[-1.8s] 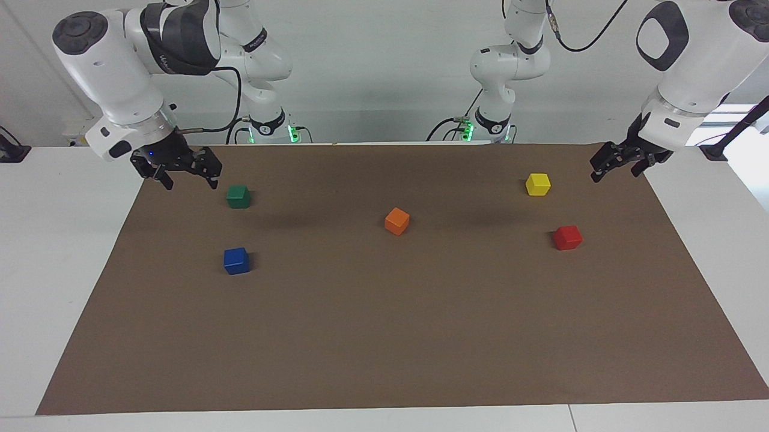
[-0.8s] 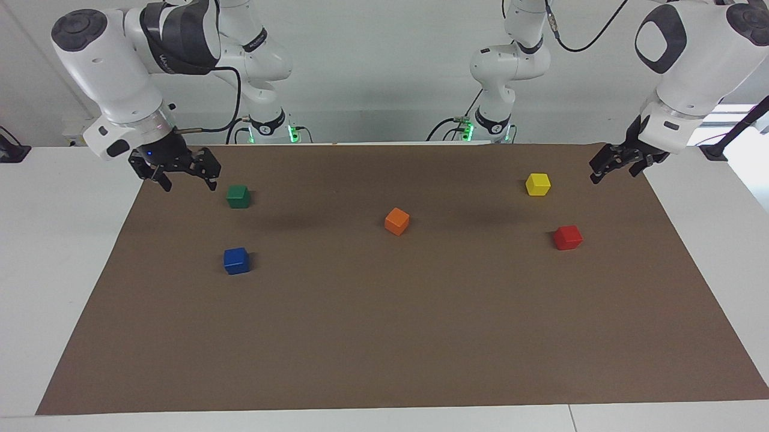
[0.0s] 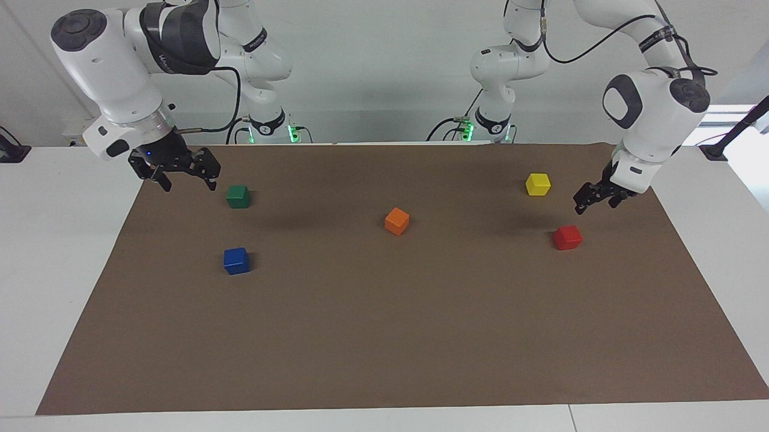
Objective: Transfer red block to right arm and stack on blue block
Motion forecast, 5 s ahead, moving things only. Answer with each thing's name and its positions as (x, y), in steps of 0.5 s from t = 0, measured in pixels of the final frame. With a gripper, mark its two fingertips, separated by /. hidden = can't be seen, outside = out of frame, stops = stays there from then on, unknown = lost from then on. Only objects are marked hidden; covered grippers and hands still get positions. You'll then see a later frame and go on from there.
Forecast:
red block: (567, 238) (567, 238) (567, 238) (568, 238) (571, 235) (563, 225) (543, 212) (503, 203) (466, 192) (430, 185) (397, 181)
robot's left gripper: (579, 213)/(610, 206) (568, 230)/(596, 224) (560, 236)/(588, 230) (556, 242)/(583, 236) (558, 240)/(574, 237) (554, 233)/(566, 225) (540, 224)/(540, 209) (501, 218)/(497, 200) (461, 207)/(457, 188) (418, 196)/(415, 179) (390, 196)/(385, 180)
robot's right gripper: (171, 188)/(212, 187) (171, 188)/(212, 187) (171, 188)/(213, 187) (173, 188)/(214, 188) (174, 188)/(215, 188) (182, 189)/(222, 187) (236, 194)/(260, 176) (283, 181)/(279, 155) (301, 193)/(275, 173) (329, 194)/(304, 176) (349, 202)/(328, 183)

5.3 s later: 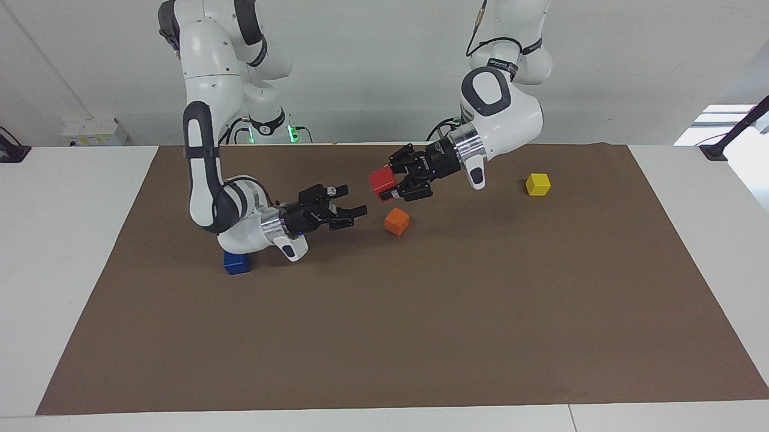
red block: (383, 181) (386, 183) (387, 185) (388, 186) (388, 186) (389, 186) (390, 187) (393, 190) (396, 192) (398, 196) (386, 204)
robot's left gripper: (381, 196)/(375, 179) (384, 199)/(378, 181) (385, 200)/(379, 183) (386, 201)/(380, 184) (386, 201)/(380, 184) (386, 202)/(380, 184) (387, 202)/(380, 185) (390, 205)/(383, 187) (395, 208)/(384, 178) (420, 215)/(407, 185) (460, 212)/(457, 189)
robot's right gripper: (366, 208)/(348, 190) (372, 209)/(356, 190) (384, 215)/(370, 194) (384, 218)/(370, 194) (390, 208)/(377, 185) (396, 203)/(384, 183) (400, 200)/(390, 183) (403, 197)/(396, 186) (407, 198)/(401, 187) (407, 201)/(401, 190) (395, 212)/(395, 203)

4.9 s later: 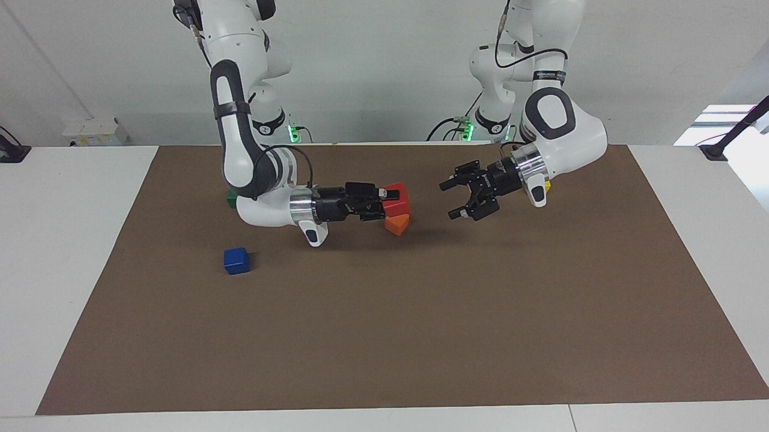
red block: (395, 200) (363, 214) (290, 235) (247, 233) (229, 246) stops
robot's left gripper: (450, 215)/(441, 189) (483, 208)/(492, 192) (537, 196)/(563, 189) (562, 186)/(593, 180) (565, 175)/(597, 168) (567, 173)/(599, 167) (578, 180)/(611, 173) (581, 183)/(614, 177) (575, 180)/(608, 174) (585, 175)/(618, 168) (585, 175)/(618, 168)
robot's right gripper: (403, 206)/(399, 195) (364, 219)/(371, 212) (284, 239)/(301, 235) (239, 237)/(260, 234) (217, 252)/(240, 250) (226, 258)/(247, 256) (225, 254)/(246, 253) (219, 253)/(239, 252) stops

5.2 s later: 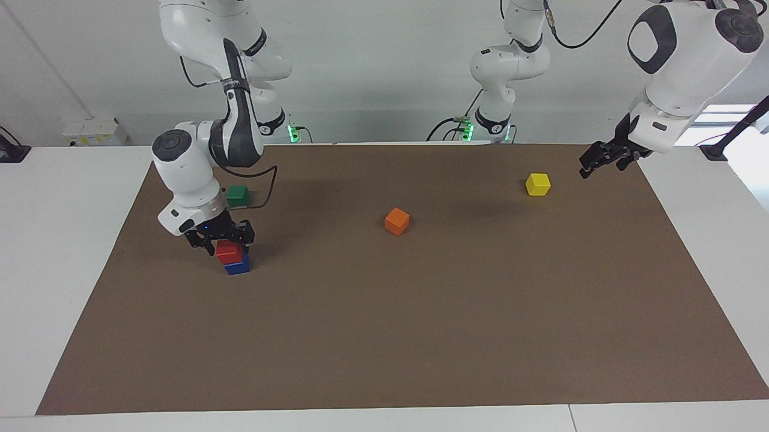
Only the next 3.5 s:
robot's right gripper: (215, 253)/(245, 251) (211, 249)/(246, 246) (198, 217)/(236, 213) (184, 173)/(225, 169) (178, 173)/(220, 170) (174, 173)/(216, 170) stops

